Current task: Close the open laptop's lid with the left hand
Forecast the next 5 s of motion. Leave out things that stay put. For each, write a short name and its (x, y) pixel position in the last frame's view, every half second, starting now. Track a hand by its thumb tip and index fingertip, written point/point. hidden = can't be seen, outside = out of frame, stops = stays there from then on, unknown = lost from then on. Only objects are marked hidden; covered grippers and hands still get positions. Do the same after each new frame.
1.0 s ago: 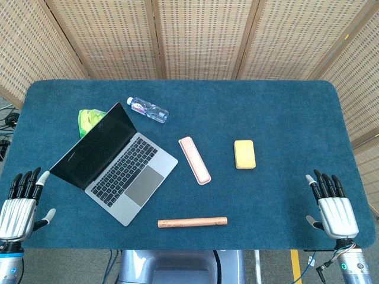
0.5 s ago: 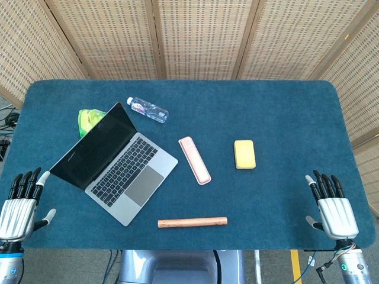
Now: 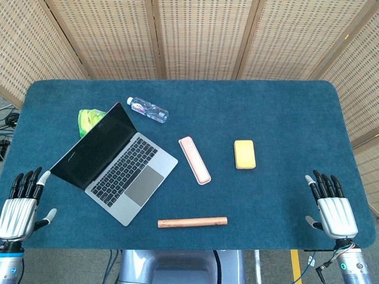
silver laptop: (115, 164) (115, 164) (115, 164) (115, 164) (115, 164) (115, 164) (115, 164) (116, 164) (117, 165) (120, 167) (124, 169)
left robot hand: (55, 209)/(49, 172) (56, 210)/(50, 172) (53, 206)/(47, 173) (43, 204)/(42, 175) (46, 199)/(47, 171) (47, 197)/(48, 169) (46, 197)/(50, 169) (46, 198)/(52, 174) (46, 198)/(57, 178) (53, 192)/(66, 175) (62, 193)/(76, 176)

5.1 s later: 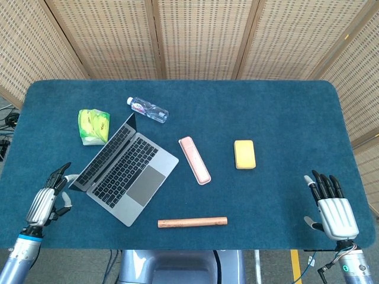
silver laptop: (124, 170) (127, 173) (133, 177) stops
left robot hand: (64, 193)/(78, 176) (70, 194)/(86, 179) (78, 199)/(98, 185) (85, 202)/(105, 189) (92, 204)/(113, 192) (98, 204)/(118, 193) (102, 205)/(121, 195) (106, 207)/(124, 198) (108, 207)/(125, 198) (105, 206)/(119, 191) (92, 206)/(88, 171)

